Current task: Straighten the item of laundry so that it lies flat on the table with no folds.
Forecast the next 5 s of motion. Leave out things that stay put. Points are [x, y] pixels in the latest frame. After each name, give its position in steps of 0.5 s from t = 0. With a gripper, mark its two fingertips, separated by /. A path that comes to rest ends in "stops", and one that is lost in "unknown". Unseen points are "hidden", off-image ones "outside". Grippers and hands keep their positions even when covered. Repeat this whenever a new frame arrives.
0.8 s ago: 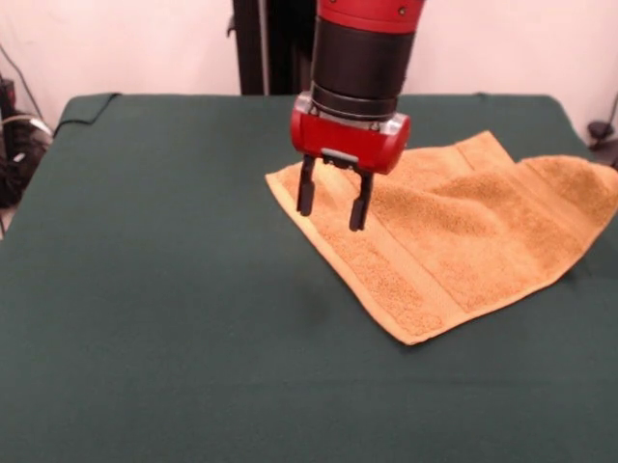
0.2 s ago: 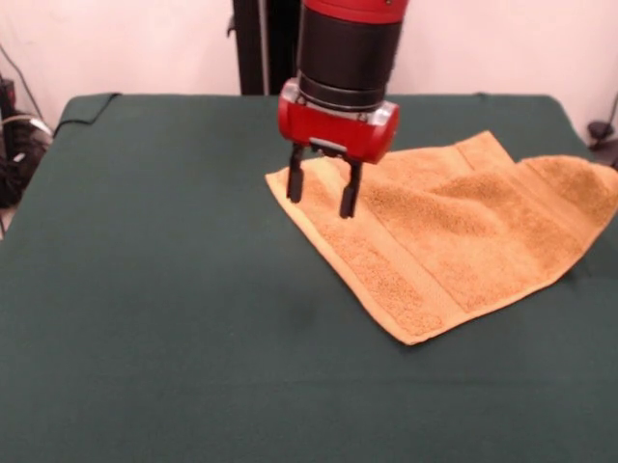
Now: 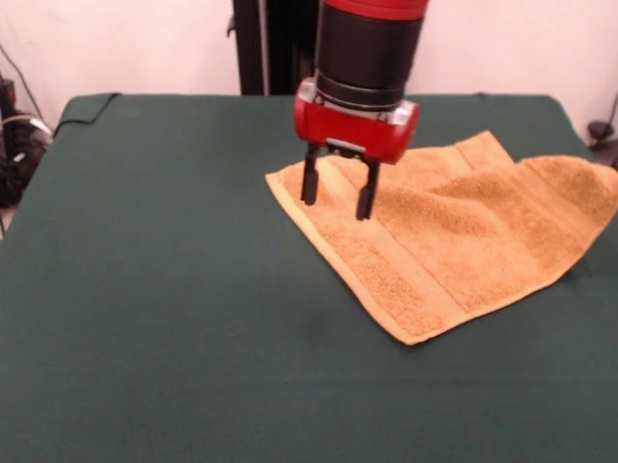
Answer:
orange towel: [437, 226] [437, 226] [437, 226] [437, 226] [437, 227] [437, 229] [439, 236] [441, 241] [441, 246] [435, 255] [426, 262]
gripper: [364, 220]/[324, 208] [418, 249]/[375, 238] [448, 275]/[405, 266] [452, 305]/[411, 296] [445, 325]/[406, 315] [446, 329]/[406, 320] [436, 331]/[419, 327] [426, 334]/[426, 334] [420, 340]/[420, 340] [377, 352]/[377, 352] [358, 357]/[328, 348]

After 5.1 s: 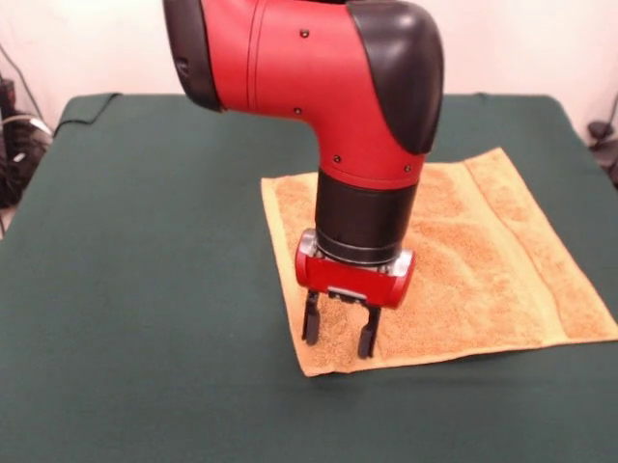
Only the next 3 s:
gripper: [360, 358]/[326, 348] [367, 355]/[326, 344] [364, 347]/[321, 336] [374, 290]/[325, 278] [382, 200]/[328, 187] [387, 124]/[328, 111] [399, 15]/[334, 3]

